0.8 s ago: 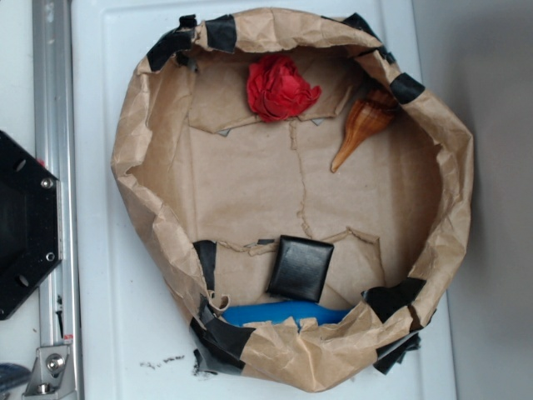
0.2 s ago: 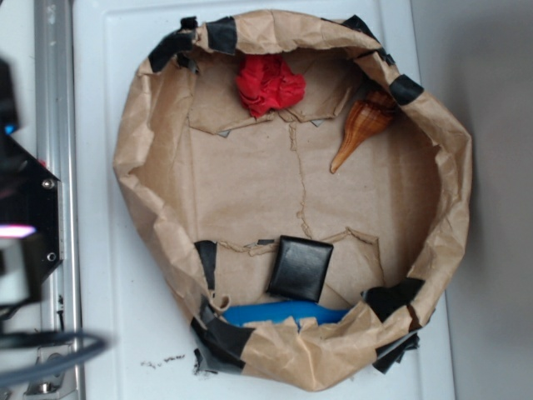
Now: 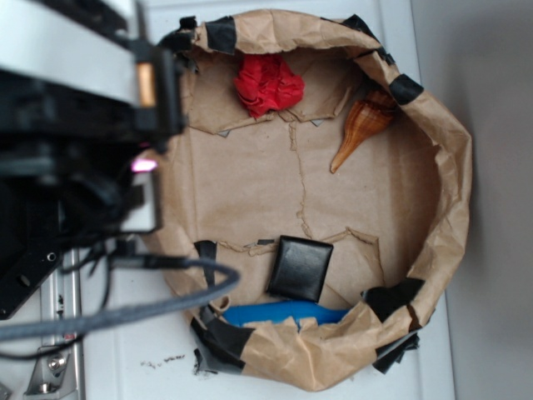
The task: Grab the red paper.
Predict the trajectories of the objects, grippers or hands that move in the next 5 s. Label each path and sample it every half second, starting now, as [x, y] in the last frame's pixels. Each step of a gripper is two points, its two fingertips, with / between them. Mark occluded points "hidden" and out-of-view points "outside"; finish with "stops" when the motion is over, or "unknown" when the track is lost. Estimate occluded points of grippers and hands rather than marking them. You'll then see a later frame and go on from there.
crumpled red paper: [269, 83] [269, 83] [269, 83] [269, 83] [269, 83] hidden hidden [260, 83] [265, 86] [275, 98] [306, 142]
black robot gripper: [155, 38]/[153, 197] [237, 65]/[194, 186] [281, 82]/[212, 179] [270, 82]/[197, 176] [291, 78]/[214, 170] [302, 55]/[228, 146] [309, 39]/[234, 126] [273, 59]/[231, 103] [270, 64]/[235, 103] [273, 77]/[243, 112] [299, 119]/[268, 157]

